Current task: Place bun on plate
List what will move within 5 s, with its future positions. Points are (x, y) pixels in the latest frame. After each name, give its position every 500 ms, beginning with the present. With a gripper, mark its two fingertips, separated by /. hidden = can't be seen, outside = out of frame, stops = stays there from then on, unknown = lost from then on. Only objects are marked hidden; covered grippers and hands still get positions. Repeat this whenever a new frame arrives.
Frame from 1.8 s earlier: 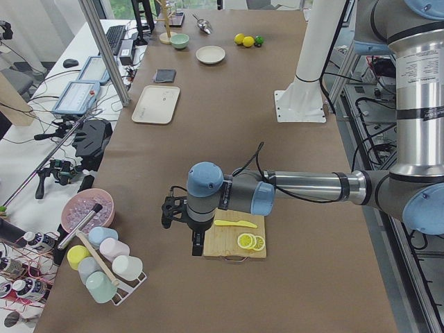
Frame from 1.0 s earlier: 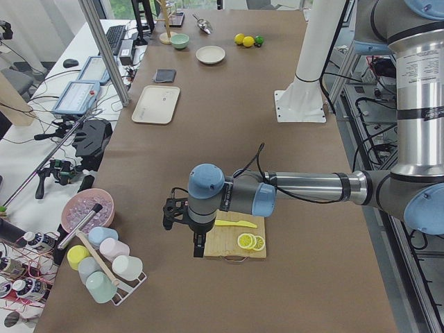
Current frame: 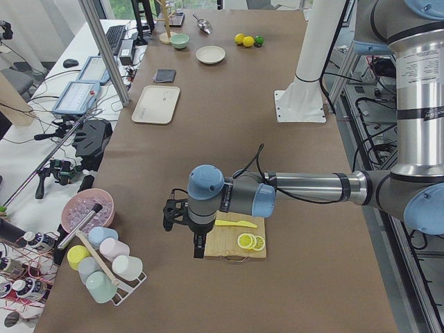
robot's left gripper: (198, 254)/(200, 228) (198, 254)/(200, 228) (198, 254)/(200, 228) (198, 254)/(200, 228) (198, 254)/(200, 228) (198, 254)/(200, 228) (198, 254)/(200, 228) (194, 252)/(197, 226) (190, 252)/(195, 227) stops
robot's right gripper: (219, 11)/(220, 5) (219, 11)/(220, 5) (220, 11)/(220, 5) (220, 11)/(221, 5) (220, 11)/(221, 5) (220, 11)/(221, 5) (221, 11)/(221, 6) (220, 12)/(221, 6) (214, 22)/(215, 17) (211, 44)/(212, 39) (213, 50)/(214, 45)

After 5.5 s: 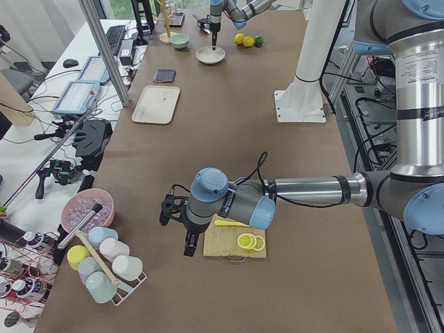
cream round plate: (210, 54) (206, 57) (202, 59) (204, 69) (211, 86) (216, 97) (217, 102) stops
robot's left gripper: (187, 251)/(193, 226) (186, 250)/(192, 225) (185, 249)/(191, 224) (185, 236)/(189, 212) (190, 212)/(192, 191) (192, 202)/(195, 182) (198, 187)/(201, 169) (203, 187)/(206, 169) (211, 193)/(214, 176) (219, 198)/(222, 181) (221, 194)/(223, 185)
robot's right gripper: (214, 51)/(214, 49) (211, 51)/(211, 51) (203, 51)/(203, 51) (205, 60)/(205, 60) (213, 78)/(214, 77) (219, 89)/(219, 89) (219, 93)/(219, 92) (217, 95)/(219, 92) (211, 90)/(215, 85) (206, 82)/(211, 77) (205, 78)/(209, 74)

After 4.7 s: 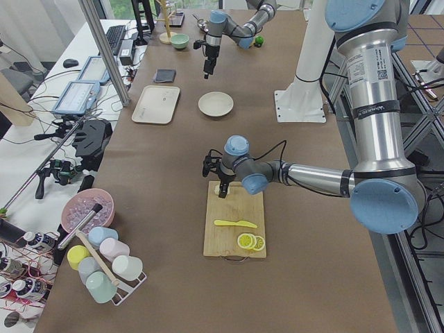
small pale bun: (222, 189) (222, 189) (218, 186) (208, 159) (199, 129) (210, 108) (216, 99) (217, 101) stops
robot's left gripper: (220, 197)/(223, 181) (221, 193)/(222, 186) (218, 191)/(219, 184) (205, 169)/(206, 163) (200, 123)/(200, 117) (214, 102)/(214, 98) (216, 101)/(215, 96) (217, 102)/(217, 98) (217, 105)/(217, 100) (212, 103)/(212, 92) (190, 112)/(192, 100)
robot's right gripper: (206, 80)/(210, 76) (204, 77)/(209, 73) (203, 69)/(208, 66) (201, 62)/(206, 58) (203, 51)/(205, 45) (208, 31)/(207, 25) (215, 21)/(214, 16) (215, 20)/(215, 15) stops

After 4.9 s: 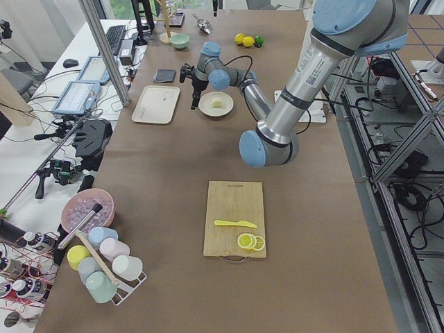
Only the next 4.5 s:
robot's left gripper: (193, 109)/(195, 98) (172, 134)/(176, 121) (163, 178)/(165, 162) (171, 213)/(175, 190) (196, 243)/(198, 218) (199, 247)/(200, 221) stops
robot's right gripper: (215, 17)/(215, 12) (217, 11)/(217, 6) (219, 7)/(219, 2) stops

